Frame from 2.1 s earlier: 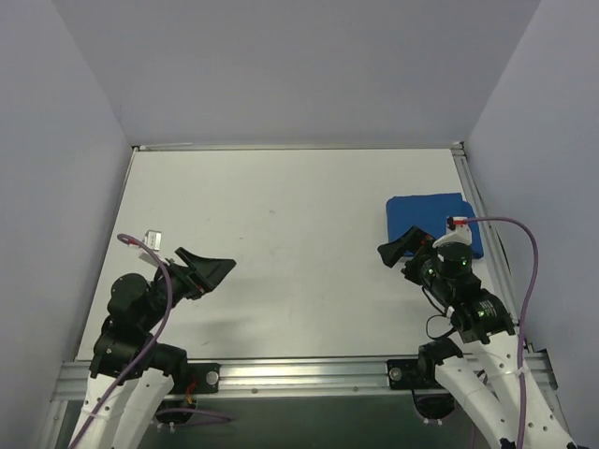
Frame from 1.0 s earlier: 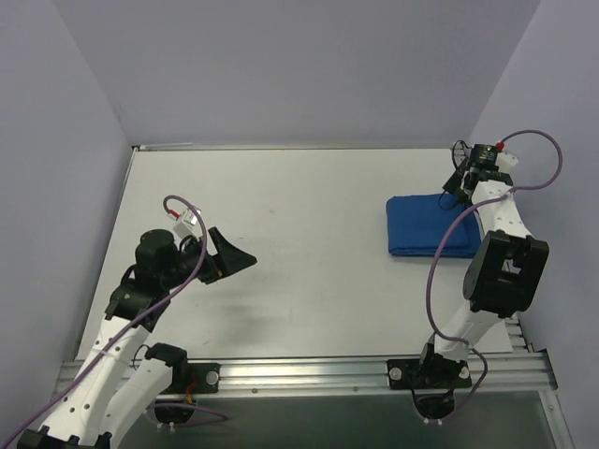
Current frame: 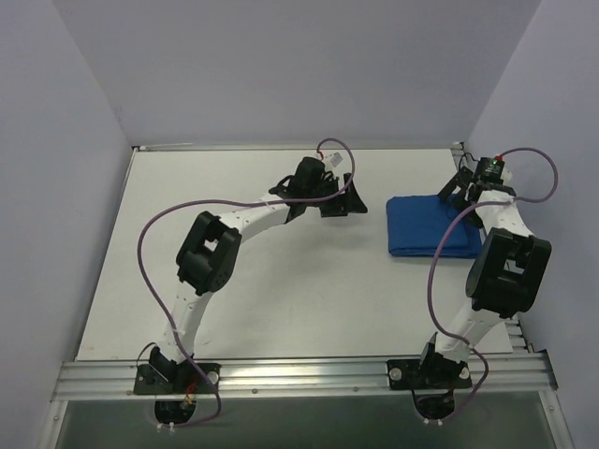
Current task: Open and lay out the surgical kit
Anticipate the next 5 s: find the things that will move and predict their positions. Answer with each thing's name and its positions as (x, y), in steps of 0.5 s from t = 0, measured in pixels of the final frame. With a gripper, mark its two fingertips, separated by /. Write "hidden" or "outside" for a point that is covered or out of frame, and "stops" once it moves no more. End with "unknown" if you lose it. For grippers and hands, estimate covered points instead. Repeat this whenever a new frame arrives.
blue surgical wrap cloth: (433, 225) (430, 225) (388, 221) (380, 221) (377, 222) (377, 222) (377, 221) (375, 221) (366, 220) (349, 222) (332, 224)
left gripper: (367, 210)/(347, 215) (380, 220)/(359, 223) (344, 224)/(322, 229) (338, 217)/(316, 223) (337, 217)/(315, 222) (338, 219)/(315, 224) (338, 219)/(316, 225) (333, 212)/(312, 218) (307, 199)/(288, 206) (264, 192)/(255, 204) (222, 186)/(223, 202)
right gripper: (438, 196)/(454, 209) (438, 208)/(453, 221) (398, 204)/(413, 218) (409, 207)/(425, 219) (406, 214)/(425, 226) (396, 225)/(418, 235) (393, 228)/(413, 236) (388, 216)/(393, 220) (345, 191)/(351, 194) (314, 203)/(326, 203) (283, 214)/(301, 212)

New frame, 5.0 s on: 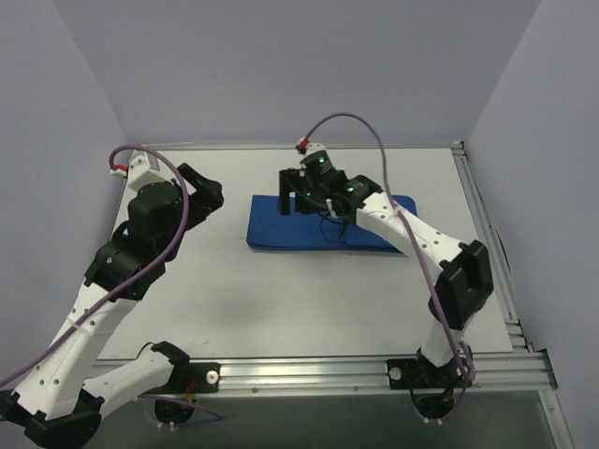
blue surgical wrap cloth: (332, 224) (332, 224) (332, 224) (332, 224) (332, 224) (327, 224) (317, 223) (306, 223) (326, 223) (331, 224) (331, 224)
left gripper: (222, 186)/(223, 202) (243, 201)/(241, 212) (264, 216)/(258, 222) (272, 224)/(266, 227) (270, 225)/(264, 229) (264, 225)/(258, 228) (249, 225)/(243, 228) (228, 226)/(224, 229) (229, 220)/(212, 234) (246, 200)/(225, 215) (266, 224)/(250, 235)
right gripper: (283, 214)/(300, 212) (296, 220)/(315, 220) (310, 226)/(329, 229) (321, 232)/(334, 234) (335, 231)/(342, 232) (348, 225)/(354, 226) (364, 213)/(370, 215) (386, 199)/(391, 202) (408, 204)/(423, 212) (405, 216)/(423, 228) (395, 228)/(415, 243)

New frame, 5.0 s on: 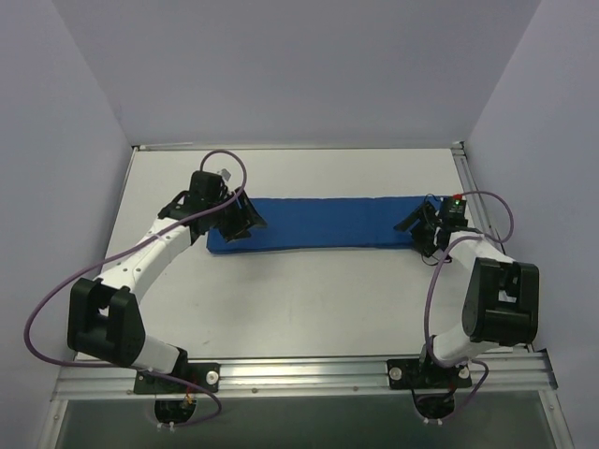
left gripper: (267, 225)/(251, 237) (269, 226)/(252, 237) (269, 228)/(252, 239) (269, 232)/(251, 244) (270, 235)/(252, 249) (273, 237)/(255, 253) (274, 237)/(256, 254) (275, 236)/(257, 253) (276, 237)/(259, 254) (277, 241)/(265, 259) (276, 240)/(269, 252)
right gripper: (394, 228)/(415, 244) (391, 229)/(411, 246) (393, 228)/(410, 245) (397, 227)/(409, 241) (398, 225)/(409, 240) (395, 225)/(409, 243) (394, 230)/(404, 246) (392, 227)/(400, 239) (390, 218)/(395, 227) (390, 212)/(394, 219) (389, 212)/(393, 219)

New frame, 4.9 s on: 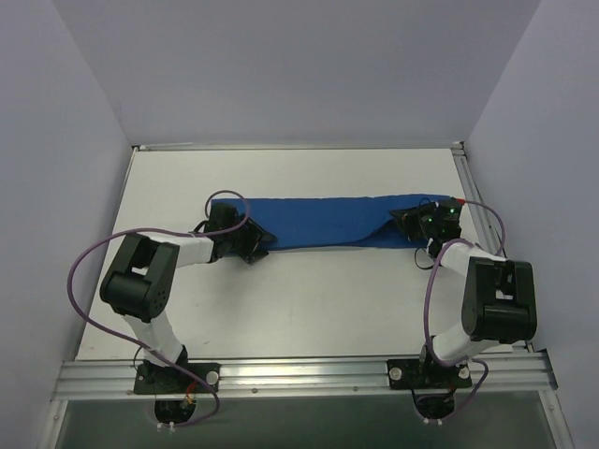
left gripper: (277, 239)/(269, 254) (274, 239)/(269, 246) (271, 233)/(267, 240) (283, 239)/(271, 257) (286, 238)/(280, 250) (286, 238)/(282, 246) (282, 238)/(279, 244) (280, 238)/(277, 243) (277, 235)/(274, 240) (274, 234)/(271, 240) (272, 233)/(268, 241)
right gripper: (389, 212)/(393, 219) (388, 211)/(392, 218) (386, 211)/(390, 217) (386, 210)/(390, 216) (386, 210)/(390, 216) (386, 210)/(389, 216) (385, 210)/(389, 215) (385, 211)/(389, 216) (386, 212)/(390, 218) (388, 215)/(393, 222) (397, 221)/(403, 233)

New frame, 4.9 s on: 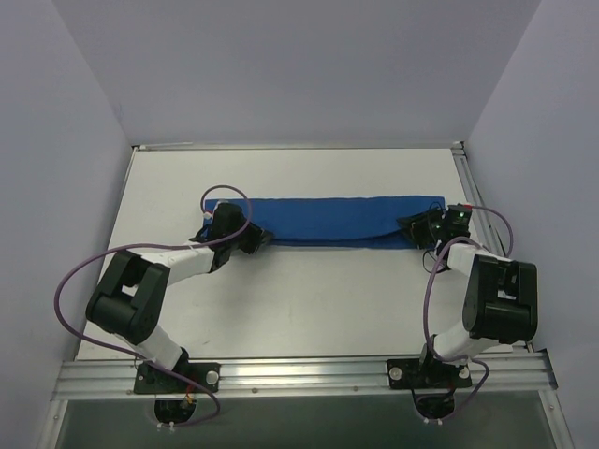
blue surgical wrap cloth: (326, 223) (325, 223) (325, 223) (325, 218) (325, 211) (324, 206) stops
left gripper: (273, 234)/(270, 241) (266, 230)/(262, 240) (264, 235)/(260, 240) (262, 200)/(259, 204) (266, 172)/(263, 177) (267, 165)/(263, 169) (263, 140)/(245, 157) (252, 167)/(232, 187) (243, 191)/(221, 216) (237, 206)/(220, 232) (230, 206)/(216, 228)
right gripper: (397, 221)/(403, 233) (398, 223)/(404, 235) (399, 223)/(404, 229) (402, 188)/(406, 193) (397, 169)/(400, 174) (388, 160)/(392, 164) (385, 138)/(401, 152) (392, 158)/(408, 176) (388, 182)/(404, 207) (393, 195)/(407, 219) (398, 196)/(411, 218)

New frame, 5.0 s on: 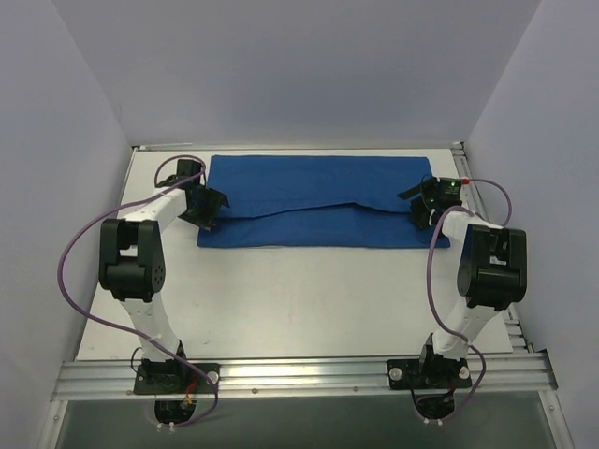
blue surgical wrap cloth: (323, 201) (323, 201) (323, 201) (323, 201) (323, 202) (323, 202) (323, 202) (323, 202) (323, 203) (321, 208) (321, 224)
left gripper: (229, 206)/(215, 227) (227, 214)/(224, 219) (229, 214)/(226, 219) (230, 211)/(227, 216) (228, 205)/(224, 209) (227, 209)/(224, 214) (229, 212)/(225, 216) (230, 212)/(226, 217) (229, 219)/(225, 224) (226, 254)/(222, 258) (226, 280)/(219, 292)
right gripper: (398, 195)/(411, 218) (399, 195)/(412, 218) (403, 197)/(415, 220) (411, 208)/(414, 213) (418, 199)/(422, 203) (414, 196)/(424, 211) (406, 207)/(413, 217) (406, 207)/(411, 213) (417, 206)/(420, 211) (430, 237)/(434, 242) (430, 260)/(435, 267)

